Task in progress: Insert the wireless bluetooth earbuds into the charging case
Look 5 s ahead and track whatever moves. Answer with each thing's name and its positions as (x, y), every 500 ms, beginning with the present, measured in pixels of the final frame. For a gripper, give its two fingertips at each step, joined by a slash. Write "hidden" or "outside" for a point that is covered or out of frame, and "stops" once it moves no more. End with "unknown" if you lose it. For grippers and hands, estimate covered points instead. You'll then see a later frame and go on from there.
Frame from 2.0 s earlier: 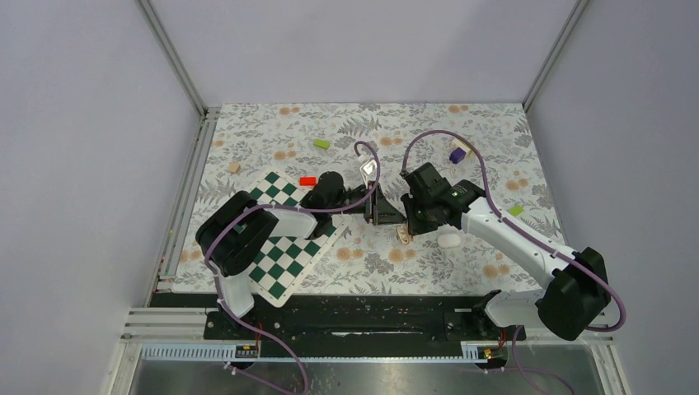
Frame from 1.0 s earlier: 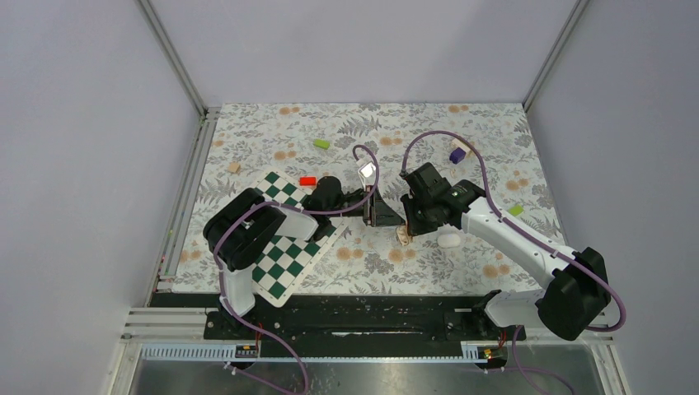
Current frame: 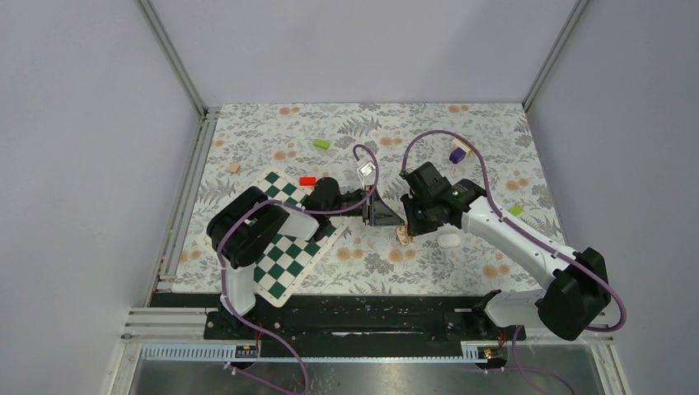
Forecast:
beige earbud: (403, 231) (403, 232) (403, 232) (403, 227) (401, 223) (398, 223) (398, 224) (397, 225) (392, 226) (381, 229) (381, 232)
robot's left gripper: (403, 221)/(405, 221) (402, 224)/(403, 224) (401, 224)/(402, 224) (388, 206)/(394, 206) (380, 226)/(388, 222) (386, 224)/(394, 219) (390, 224)/(395, 220) (394, 222)/(395, 221) (394, 221)/(395, 220) (379, 225)/(380, 224) (352, 220)/(369, 220)

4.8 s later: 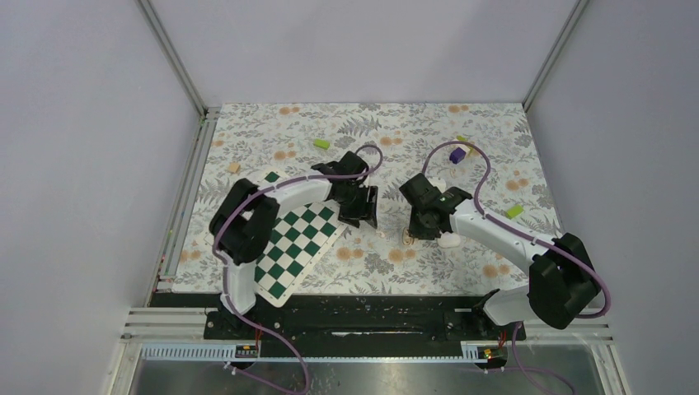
beige charging case: (408, 237) (411, 238) (428, 249) (437, 252) (439, 252) (438, 253) (438, 253) (438, 253) (435, 250) (421, 241) (403, 228)
robot's left gripper: (360, 226)/(376, 226) (365, 228)/(376, 232) (378, 218)/(384, 229) (379, 230)/(382, 241) (381, 231)/(384, 242) (383, 228)/(386, 240) (384, 232)/(385, 238) (385, 233)/(386, 237) (383, 218)/(384, 221) (387, 184)/(390, 186) (399, 182)/(402, 184)
robot's right gripper: (415, 235)/(419, 236) (416, 237)/(421, 237) (434, 250)/(439, 251) (446, 252)/(451, 253) (446, 253)/(451, 254) (445, 254)/(450, 255) (445, 254)/(450, 255) (445, 254)/(450, 255) (443, 252)/(448, 253) (428, 239)/(432, 240) (408, 225)/(412, 227)

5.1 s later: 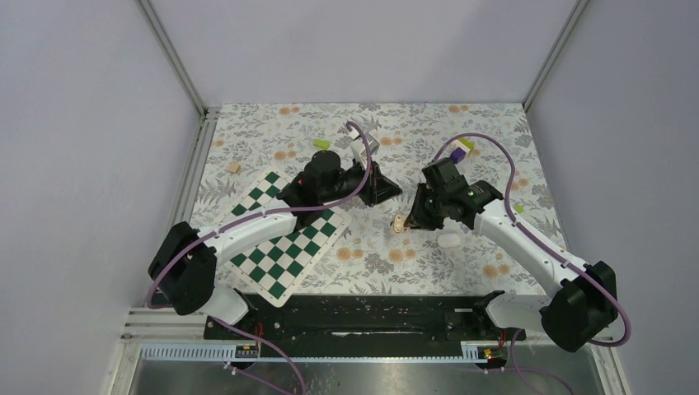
beige charging case: (399, 224) (399, 225) (401, 228) (406, 233) (408, 235) (408, 235) (408, 235) (408, 236) (406, 241) (406, 248) (405, 252)
robot's left gripper: (399, 187)/(402, 190) (406, 205)/(408, 208) (405, 212)/(407, 214) (407, 213)/(409, 216) (413, 219)/(415, 222) (412, 220)/(414, 223) (413, 221)/(414, 224) (412, 222)/(414, 225) (409, 230)/(411, 233) (407, 236)/(408, 239) (407, 235)/(407, 238)
robot's right gripper: (406, 224)/(410, 225) (406, 224)/(410, 225) (405, 226)/(409, 227) (416, 235)/(421, 236) (414, 233)/(418, 234) (414, 232)/(418, 233) (415, 233)/(419, 234) (415, 232)/(419, 233) (411, 237)/(416, 237) (413, 241)/(417, 240) (408, 250)/(411, 248)

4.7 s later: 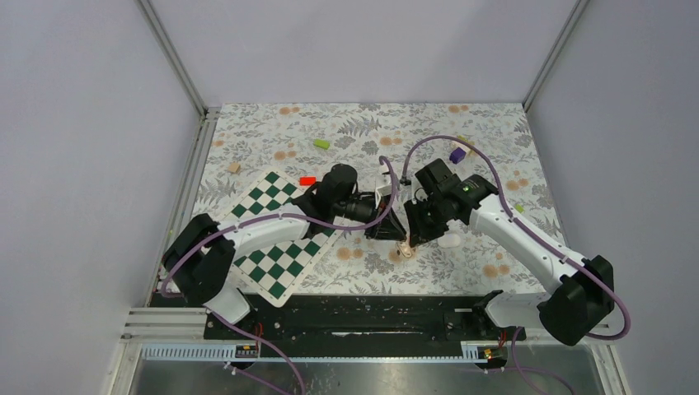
robot's left gripper: (407, 235)/(407, 238) (403, 242)/(402, 246) (398, 249)/(397, 252) (405, 243)/(404, 246) (407, 244)/(406, 247) (407, 244)/(406, 247) (406, 239)/(406, 242) (406, 239)/(405, 242) (404, 244)/(403, 247) (403, 242)/(401, 251) (403, 236)/(399, 258)

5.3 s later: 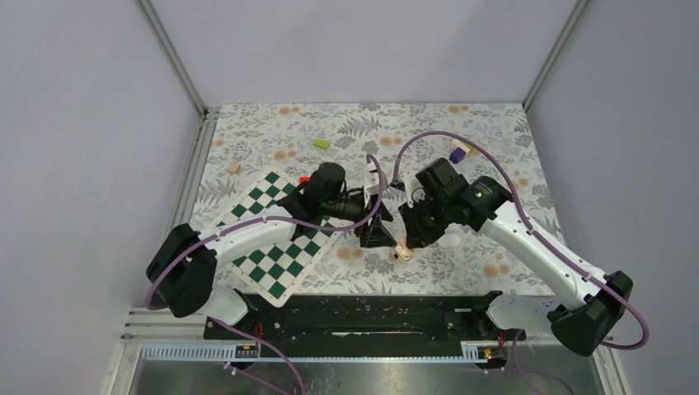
beige charging case: (402, 253) (414, 245) (440, 225) (463, 199) (469, 176) (466, 163) (462, 165) (448, 169) (422, 194) (418, 197) (416, 199)
beige earbud: (404, 252) (416, 245) (440, 226) (463, 199) (469, 176) (466, 163) (462, 165) (448, 169) (422, 194) (418, 197) (416, 199)
robot's left gripper: (394, 220)/(397, 243) (385, 212)/(392, 233) (393, 172)/(415, 181) (403, 164)/(425, 160) (427, 168)/(448, 160) (405, 176)/(423, 165) (386, 143)/(403, 132) (377, 148)/(394, 136) (371, 148)/(388, 136) (370, 152)/(387, 140) (380, 170)/(403, 164)
robot's right gripper: (408, 245)/(411, 243) (412, 241)/(416, 239) (454, 224)/(458, 225) (468, 200)/(472, 202) (476, 173)/(479, 176) (474, 164)/(478, 167) (471, 166)/(474, 169) (456, 168)/(459, 171) (429, 195)/(432, 197) (437, 192)/(440, 194) (438, 200)/(442, 202)

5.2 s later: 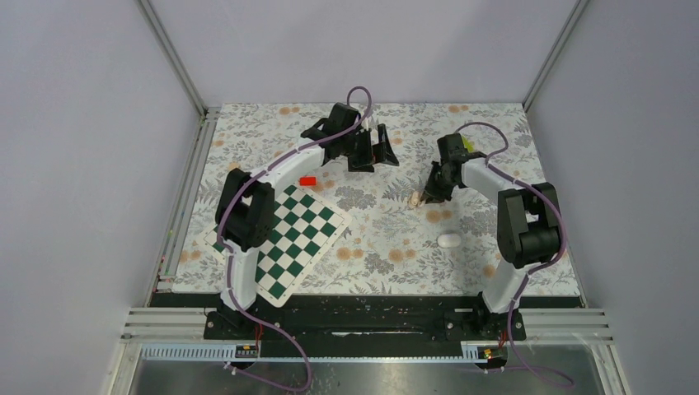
beige charging case: (415, 200) (441, 197) (455, 196) (454, 196) (453, 197) (452, 198) (450, 198) (448, 202) (445, 204) stops
beige earbud: (415, 200) (441, 197) (455, 196) (454, 196) (453, 197) (452, 198) (450, 198) (448, 202) (445, 204) stops
beige earbud: hidden (404, 199) (404, 199) (404, 199) (401, 202) (390, 209) (367, 220) (356, 223) stops
robot's left gripper: (375, 170)/(398, 163) (380, 185)/(404, 185) (398, 191)/(411, 192) (398, 194)/(408, 195) (403, 195)/(404, 195) (377, 203)/(378, 203) (359, 217)/(361, 218) (349, 215)/(361, 218) (350, 233)/(360, 228) (347, 226)/(355, 220) (348, 224)/(354, 219)
robot's right gripper: (423, 199)/(426, 201) (458, 192)/(461, 195) (462, 198)/(465, 200) (460, 199)/(464, 202) (460, 199)/(463, 202) (459, 200)/(463, 203) (458, 200)/(461, 202) (455, 204)/(459, 206) (452, 205)/(455, 207) stops

